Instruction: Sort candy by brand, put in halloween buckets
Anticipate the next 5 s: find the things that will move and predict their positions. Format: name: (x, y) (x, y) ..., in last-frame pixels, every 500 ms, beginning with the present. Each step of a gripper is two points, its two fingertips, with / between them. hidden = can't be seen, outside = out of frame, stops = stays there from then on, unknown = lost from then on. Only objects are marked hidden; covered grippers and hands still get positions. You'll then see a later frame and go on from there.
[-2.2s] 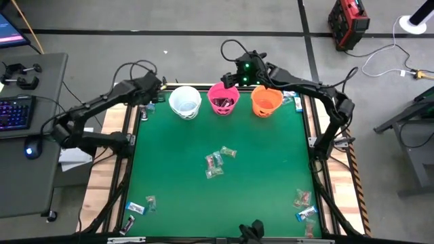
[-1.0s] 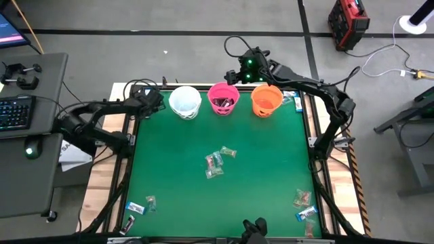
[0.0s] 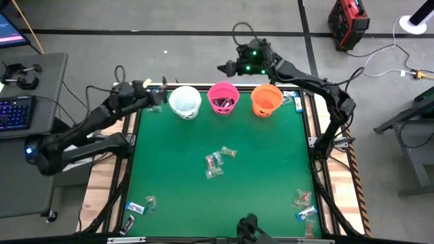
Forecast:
dark brown chocolate bar: hidden (216, 85) (221, 88) (226, 96) (227, 100) hidden hidden (222, 102) stops
robot's left gripper: (168, 93)/(169, 93) (208, 89)/(208, 90) (224, 86)/(227, 88) (221, 92)/(226, 96) (223, 85)/(228, 92) (227, 90)/(231, 98) (222, 90)/(225, 99) (198, 93)/(202, 100) (184, 109)/(187, 116) (182, 113)/(183, 120) (180, 108)/(182, 115)
robot's right gripper: (218, 68)/(224, 67) (217, 55)/(223, 52) (217, 54)/(223, 52) (217, 58)/(223, 55) (230, 87)/(236, 83) (223, 92)/(230, 87) (227, 87)/(235, 82) (240, 118)/(243, 110) (233, 157)/(234, 146) (228, 158)/(231, 148) (231, 156)/(232, 154)

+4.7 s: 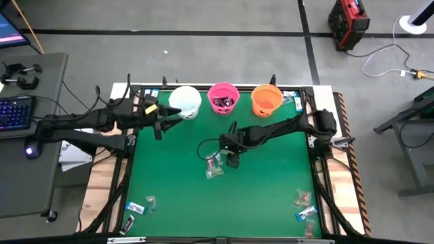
robot's left gripper: (181, 111)/(183, 118) (180, 107)/(182, 113) (178, 103)/(181, 109) stops
robot's right gripper: (229, 156)/(233, 146) (231, 156)/(231, 155) (257, 116)/(257, 116) (271, 96)/(274, 95) (283, 88)/(293, 91) (289, 84)/(294, 91) (285, 95)/(290, 102) (283, 101)/(288, 106) (292, 97)/(292, 97) (278, 88)/(278, 88) (266, 96)/(270, 97)

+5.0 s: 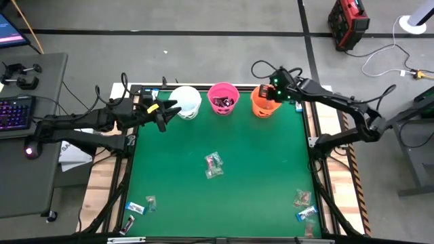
robot's left gripper: (178, 102)/(181, 108) (178, 102)/(181, 108) (178, 103)/(181, 109) (178, 103)/(181, 109) (178, 104)/(181, 110) (178, 104)/(181, 110) (177, 104)/(181, 109) (176, 101)/(180, 106) (176, 101)/(180, 106) (179, 105)/(183, 110) (202, 145)/(201, 155)
robot's right gripper: (266, 96)/(270, 97) (252, 127)/(259, 125) (293, 185)/(302, 182) (297, 193)/(308, 190) (296, 194)/(304, 192) (293, 196)/(294, 196) (251, 160)/(251, 160) (272, 95)/(272, 95) (273, 93)/(275, 93) (257, 100)/(266, 98) (249, 120)/(257, 115)

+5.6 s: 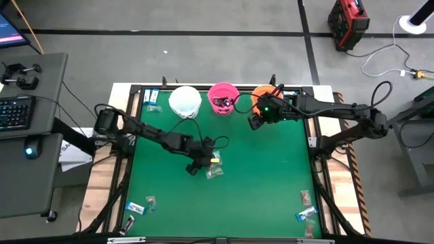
clear-wrapped red candy: (210, 161) (209, 154) (218, 117) (248, 107) hidden hidden (264, 106) hidden hidden hidden hidden
robot's left gripper: (213, 157)/(208, 165) (203, 157)/(203, 157) (214, 111)/(214, 111) (246, 108)/(246, 108) (266, 91)/(266, 92) (262, 92)/(266, 99) (233, 98)/(237, 106) (197, 105)/(201, 113) (146, 104)/(154, 109) (158, 100)/(162, 107) (154, 105)/(156, 112)
robot's right gripper: (251, 119)/(260, 115) (252, 117)/(261, 114) (235, 103)/(242, 101) (251, 81)/(257, 80) (252, 80)/(258, 79) (254, 78)/(261, 78) (260, 75)/(266, 74) (250, 94)/(256, 91) (240, 101)/(247, 97) stops

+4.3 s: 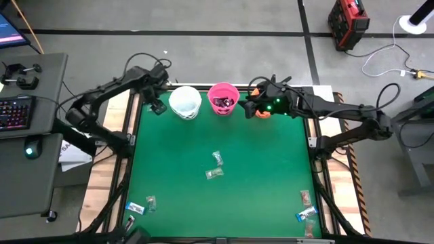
clear-wrapped blue candy: (155, 108) (155, 108) hidden (155, 108) (155, 108) hidden hidden hidden (193, 85) (237, 99) (258, 98)
robot's left gripper: (152, 102)/(157, 108) (154, 104)/(157, 111) (157, 102)/(159, 109) (156, 102)/(159, 109) (153, 101)/(156, 108) (153, 103)/(156, 110) (157, 106)/(158, 110) (158, 93)/(158, 93) (190, 84)/(190, 84) (237, 98)/(237, 98) (259, 93)/(259, 93)
robot's right gripper: (238, 102)/(245, 98) (238, 104)/(244, 100) (238, 102)/(245, 100) (238, 102)/(245, 100) (238, 102)/(245, 100) (238, 102)/(245, 100) (238, 102)/(245, 100) (238, 102)/(245, 100) (246, 78)/(249, 75) stops

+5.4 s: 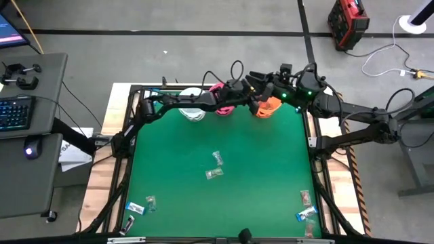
clear-wrapped teal candy: (151, 203) (151, 203) (151, 203) (151, 203) hidden hidden (194, 147) (224, 126) (258, 107) hidden (263, 105)
robot's left gripper: (261, 94)/(264, 97) (230, 95)/(234, 101) (194, 121)/(196, 126) (148, 181)/(146, 188) (148, 203)/(141, 211) (154, 196)/(148, 204) (172, 173)/(172, 173) (224, 114)/(224, 114) (263, 110)/(263, 110) (263, 93)/(265, 96) (254, 101)/(258, 106)
robot's right gripper: (246, 76)/(250, 73) (247, 76)/(250, 72) (237, 105)/(241, 101) (220, 127)/(224, 123) (220, 133)/(223, 129) (221, 135)/(224, 130) (229, 129)/(229, 124) (259, 89)/(260, 82) (256, 83)/(260, 77) stops

